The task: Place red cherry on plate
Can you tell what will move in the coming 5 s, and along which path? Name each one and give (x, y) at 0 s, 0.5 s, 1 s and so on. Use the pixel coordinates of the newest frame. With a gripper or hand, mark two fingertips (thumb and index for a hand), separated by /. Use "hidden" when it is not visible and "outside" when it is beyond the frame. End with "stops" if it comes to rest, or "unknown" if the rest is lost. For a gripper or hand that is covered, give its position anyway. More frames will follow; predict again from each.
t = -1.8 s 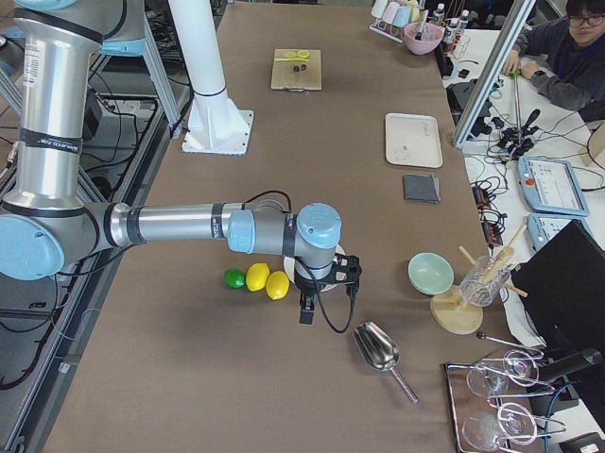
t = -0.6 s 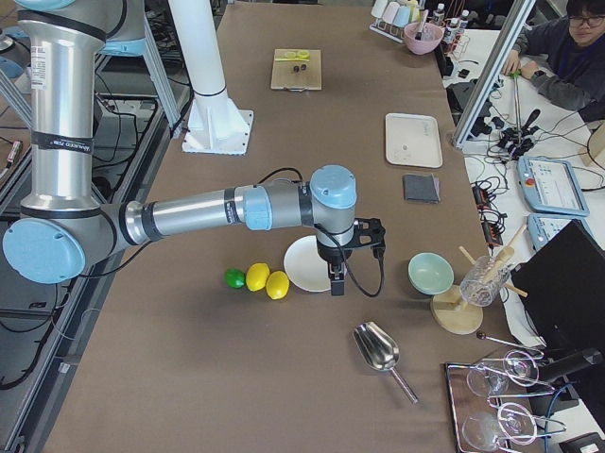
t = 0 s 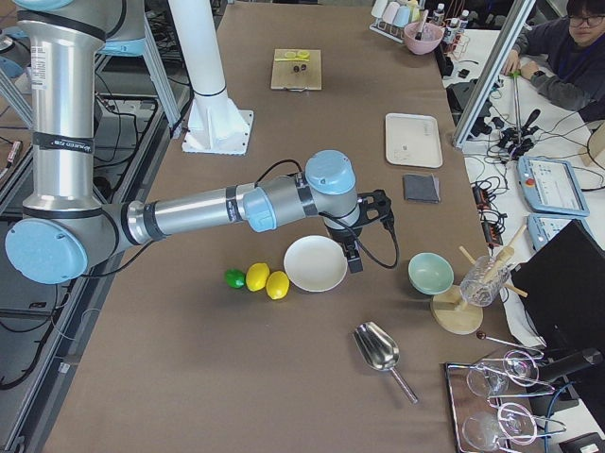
white round plate: (316, 263) (316, 263) (316, 263) (316, 263) (317, 263) (323, 257) (334, 248) (342, 208) (345, 160) (337, 137) (324, 125)
hand on the right: (523, 67)/(520, 72) (549, 44)/(548, 42) (574, 22)/(574, 14) (574, 22)/(575, 14) (575, 22)/(577, 14) (572, 24)/(574, 16) (568, 26)/(568, 19) (566, 28)/(565, 20) (565, 28)/(564, 21) (568, 25)/(566, 18) (571, 22)/(568, 15)
robot's right gripper: (347, 237)/(356, 268) (341, 248)/(348, 279) (342, 267)/(345, 295) (326, 281)/(327, 306) (320, 284)/(321, 303) (320, 290)/(320, 294) (335, 271)/(335, 273) (349, 229)/(349, 230) (345, 181)/(345, 182) (329, 142)/(329, 143) (317, 136)/(317, 137)

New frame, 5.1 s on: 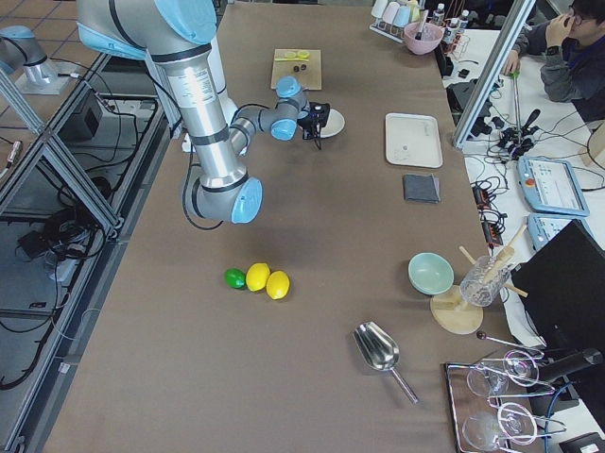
pair of dark red cherries: (300, 68) (300, 68) (300, 68) (300, 68) (300, 68) (300, 68) (300, 68) (300, 67) (302, 71) (311, 86) (320, 101)
hand on the right: (572, 21)/(569, 14) (581, 22)/(580, 15) (590, 24)/(592, 15) (599, 25)/(603, 16) stops
robot's left gripper: outside outside (346, 13)/(342, 17) (321, 37)/(318, 41) (310, 56)/(307, 62) (305, 65)/(302, 70) (304, 69)/(303, 71) (304, 70)/(303, 72) (306, 71)/(305, 71) (313, 80)/(312, 80) (324, 102)/(324, 102)
robot's right gripper: (317, 136)/(317, 137) (326, 124)/(323, 139) (351, 131)/(349, 150) (362, 168)/(365, 191) (354, 205)/(360, 232) (348, 217)/(353, 245) (347, 220)/(352, 247) (346, 220)/(351, 248) (344, 223)/(348, 251) (328, 251)/(332, 281) (318, 266)/(321, 297)

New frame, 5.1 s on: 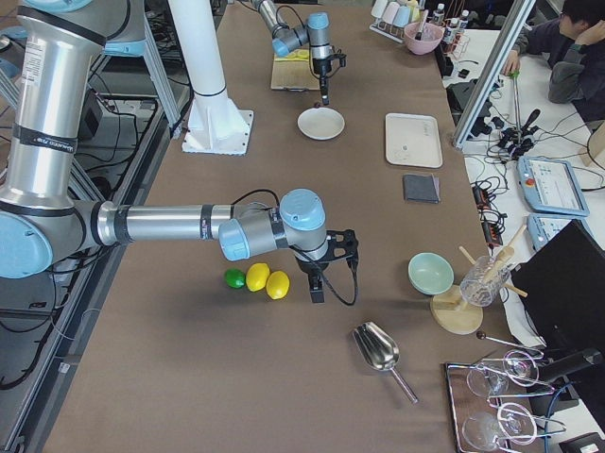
pair of dark red cherries: (321, 104) (322, 110) (322, 116) stops
robot's left gripper: (326, 105)/(326, 106) (326, 111)/(326, 114) (330, 97)/(329, 104) (352, 48)/(350, 58) outside/(360, 10) outside outside outside outside outside outside
robot's right gripper: (318, 267)/(320, 297) (317, 269)/(319, 300) (315, 272)/(317, 303) (306, 283)/(305, 315) (301, 278)/(298, 310) stops

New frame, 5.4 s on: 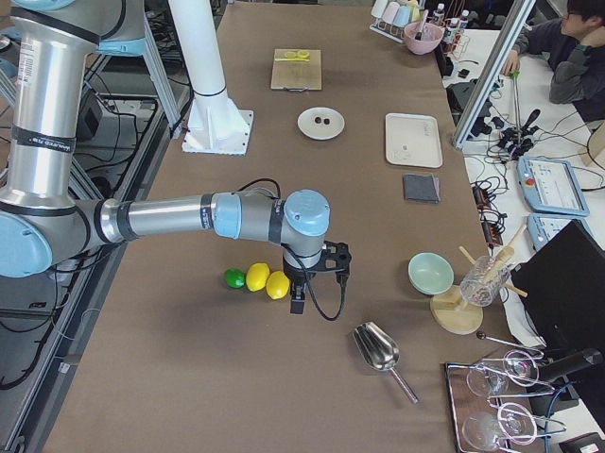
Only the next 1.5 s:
hand on the right: (598, 31)/(603, 26) (579, 26)/(578, 20) (577, 28)/(575, 22) (577, 30)/(573, 25)

